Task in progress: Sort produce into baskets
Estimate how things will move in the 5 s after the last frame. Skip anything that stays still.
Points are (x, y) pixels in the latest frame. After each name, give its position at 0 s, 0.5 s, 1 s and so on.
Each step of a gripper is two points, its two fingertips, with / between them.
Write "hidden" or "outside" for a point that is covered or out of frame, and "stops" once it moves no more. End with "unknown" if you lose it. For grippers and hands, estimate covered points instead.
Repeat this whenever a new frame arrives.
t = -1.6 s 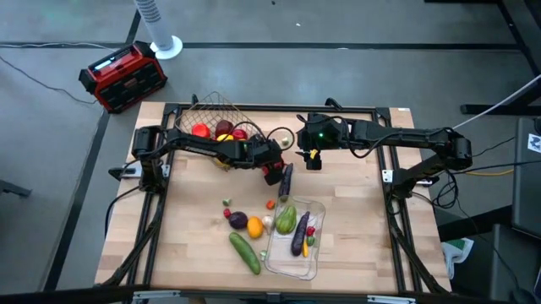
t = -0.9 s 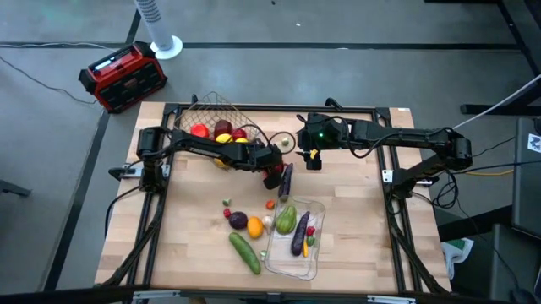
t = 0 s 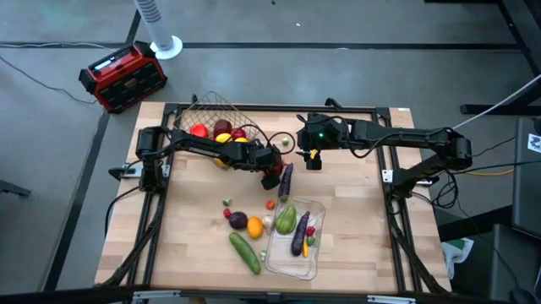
red apple: (274, 169) (261, 152) (248, 136) (234, 138) (220, 139) (214, 140) (214, 139) hidden hidden hidden (210, 140)
red bell pepper: hidden hidden (212, 145) (212, 145) (212, 145) (212, 145) (212, 145) (212, 145) (213, 143) (230, 138) (262, 167)
robot's left gripper: (269, 157)/(276, 171) (268, 147)/(275, 161) (238, 128)/(247, 142) (215, 126)/(225, 140) (209, 132)/(219, 148) (210, 131)/(222, 148) (210, 131)/(222, 148) (209, 132)/(220, 149) (204, 136)/(215, 151) (217, 129)/(226, 142) (259, 160)/(266, 172)
robot's right gripper: (296, 151)/(297, 133) (297, 152)/(298, 134) (298, 154)/(298, 136) (297, 160)/(296, 142) (297, 160)/(296, 142) (296, 167)/(293, 149) stops

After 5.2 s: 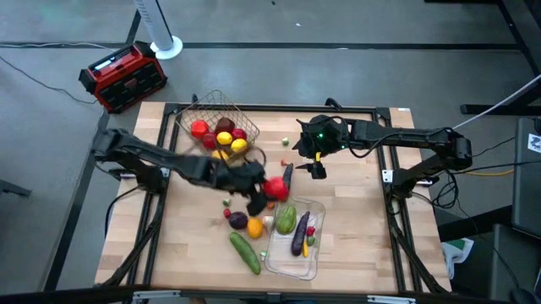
red bell pepper: (275, 187) (285, 219) (284, 236) (283, 254) stops
orange fruit: (254, 227) (254, 227) (254, 227) (254, 227) (254, 227) (254, 227) (254, 227) (255, 227) (255, 215) (246, 177) (233, 149)
robot's left gripper: (270, 183)/(276, 197) (281, 213)/(284, 229) (280, 213)/(282, 233) (268, 211)/(269, 231) (259, 209)/(258, 230) (257, 217)/(254, 238) (257, 218)/(255, 239) (257, 219)/(255, 236) (258, 212)/(258, 229) (246, 168)/(250, 185) (225, 133)/(233, 148)

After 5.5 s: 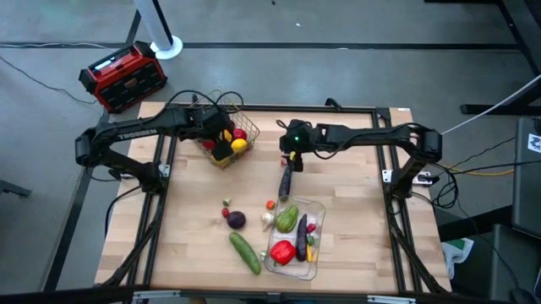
robot's left gripper: (217, 127)/(227, 143) (217, 126)/(228, 143) (216, 126)/(228, 143) (216, 126)/(228, 143) (216, 126)/(228, 143) (216, 126)/(228, 143) (216, 126)/(228, 143) (216, 126)/(228, 143) (216, 128)/(228, 145) (220, 152)/(230, 169) (216, 173)/(226, 190)
robot's right gripper: (282, 155)/(284, 139) (279, 140)/(286, 127) (280, 143)/(288, 131) (282, 146)/(288, 137) (285, 141)/(287, 137) (290, 145)/(291, 142) (286, 181)/(285, 176) (287, 202)/(287, 197) (286, 199)/(286, 194) (286, 197)/(286, 191) (288, 208)/(286, 196)

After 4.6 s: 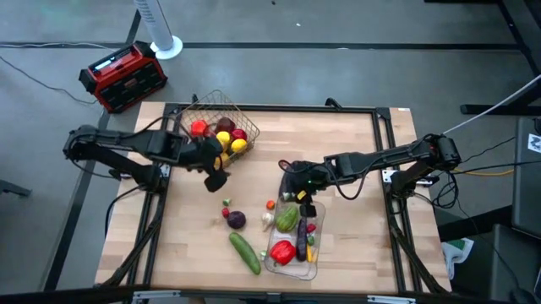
small green sprout: (227, 202) (227, 202) hidden hidden hidden hidden hidden hidden hidden hidden (276, 209)
robot's left gripper: (220, 156)/(230, 174) (213, 177)/(224, 193) (218, 189)/(229, 203) (224, 194)/(235, 208) (225, 197)/(234, 207) (230, 201)/(235, 207) (237, 201)/(241, 207) (237, 196)/(241, 203) (238, 197)/(242, 204) (244, 200)/(247, 204) (271, 203)/(273, 208)

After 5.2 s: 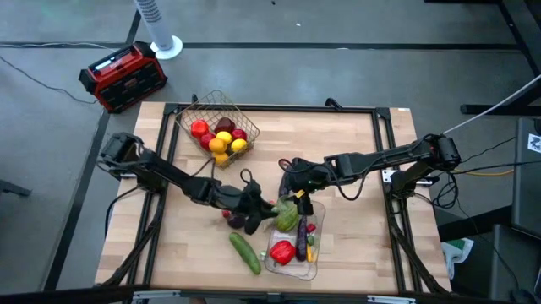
robot's left gripper: (276, 210)/(277, 215) (280, 217)/(280, 225) (281, 211)/(281, 221) (281, 203)/(282, 213) (281, 194)/(283, 203) (279, 192)/(281, 201) (277, 193)/(280, 202) (276, 194)/(278, 204) (275, 194)/(278, 204) (276, 191)/(278, 201) (268, 187)/(269, 197)
robot's right gripper: (285, 199)/(284, 186) (285, 199)/(284, 186) (285, 199)/(284, 186) (293, 190)/(290, 177) (301, 174)/(296, 163) (297, 178)/(290, 169) (291, 180)/(283, 173) (291, 182)/(284, 176) (296, 174)/(292, 171) (299, 161)/(295, 157) (299, 170)/(295, 167)

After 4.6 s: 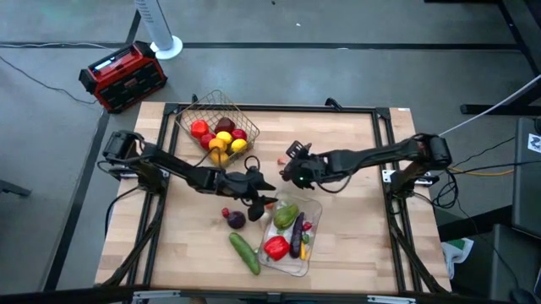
purple eggplant: (289, 171) (291, 191) (292, 213) (293, 229) (300, 228) stops
robot's left gripper: (276, 190)/(278, 200) (265, 186)/(267, 196) (263, 185)/(265, 195) (263, 185)/(265, 195) (263, 185)/(265, 195) (263, 185)/(265, 195) (262, 184)/(264, 194) (262, 183)/(264, 193) (262, 183)/(264, 193) (262, 183)/(264, 193) (257, 186)/(259, 196)
robot's right gripper: (300, 159)/(296, 155) (298, 175)/(294, 172) (294, 213)/(290, 210) (296, 220)/(291, 216) (295, 212)/(286, 203) (287, 173)/(283, 160) (277, 163)/(276, 150) (279, 163)/(279, 151) (281, 162)/(281, 155) (286, 158)/(285, 155) (284, 186)/(283, 182)

